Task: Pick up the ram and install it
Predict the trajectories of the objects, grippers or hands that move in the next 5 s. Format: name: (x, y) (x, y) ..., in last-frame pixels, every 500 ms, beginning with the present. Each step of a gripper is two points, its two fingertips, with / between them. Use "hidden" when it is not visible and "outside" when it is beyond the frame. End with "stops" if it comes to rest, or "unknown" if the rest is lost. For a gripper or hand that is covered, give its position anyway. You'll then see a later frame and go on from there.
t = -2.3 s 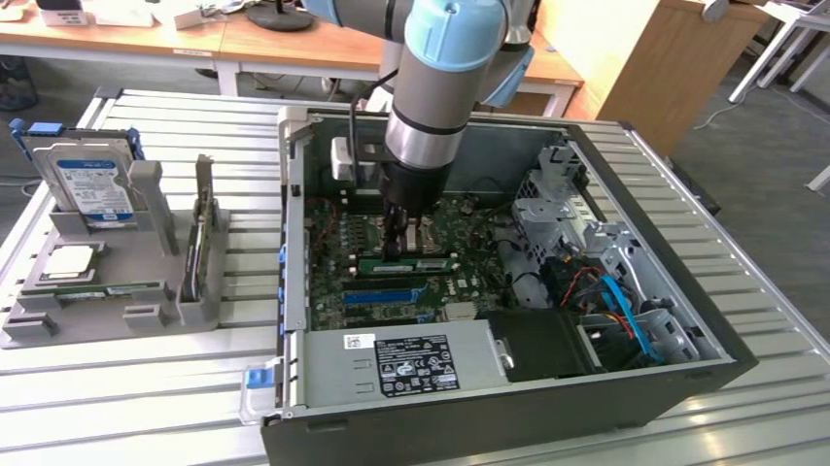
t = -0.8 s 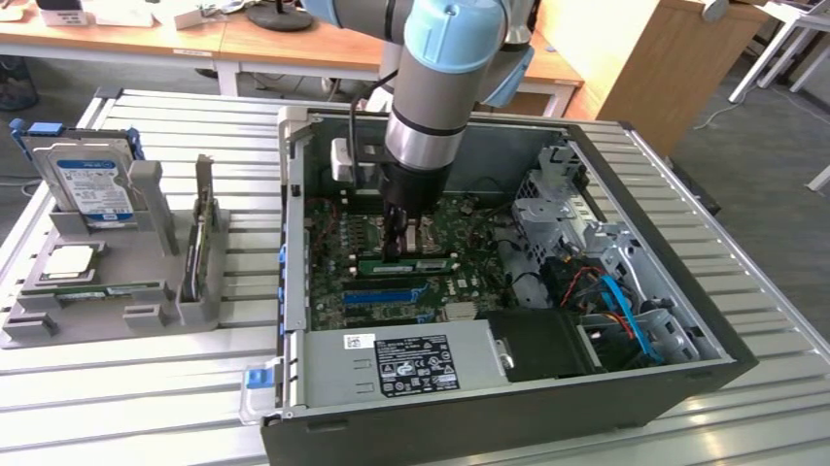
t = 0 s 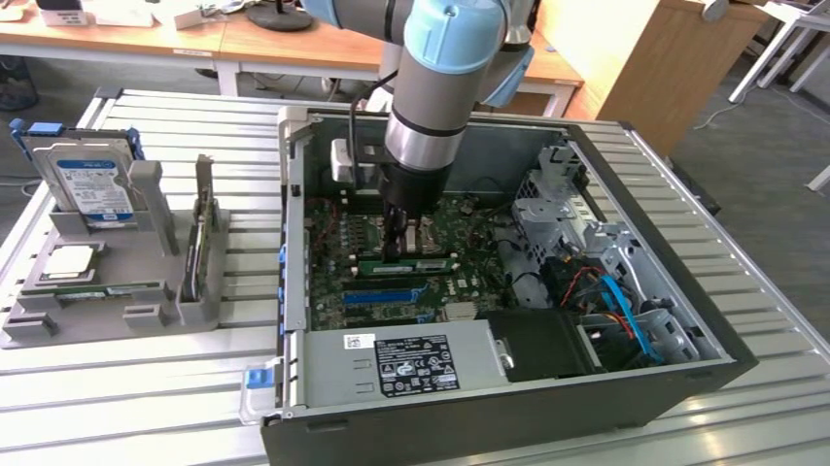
black robot gripper: (390, 263)/(390, 259) (390, 263)/(390, 259) (390, 263)/(390, 259) (390, 263)/(390, 259) (391, 260)/(391, 256) (392, 256)/(392, 252) (394, 252)/(394, 248) (396, 251)/(396, 247) (399, 251)/(399, 247) (403, 251)/(403, 247) (407, 251)/(407, 247)

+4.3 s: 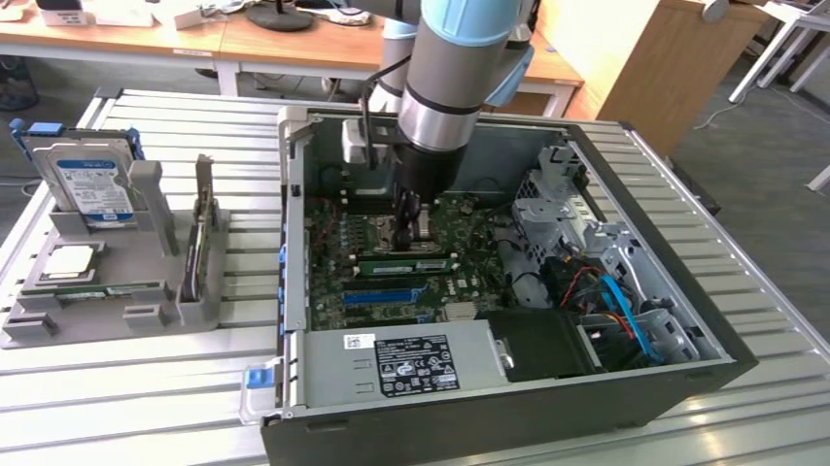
black robot gripper: (401, 251)/(401, 247) (406, 251)/(406, 247) (410, 251)/(410, 247) (415, 251)/(415, 247) stops

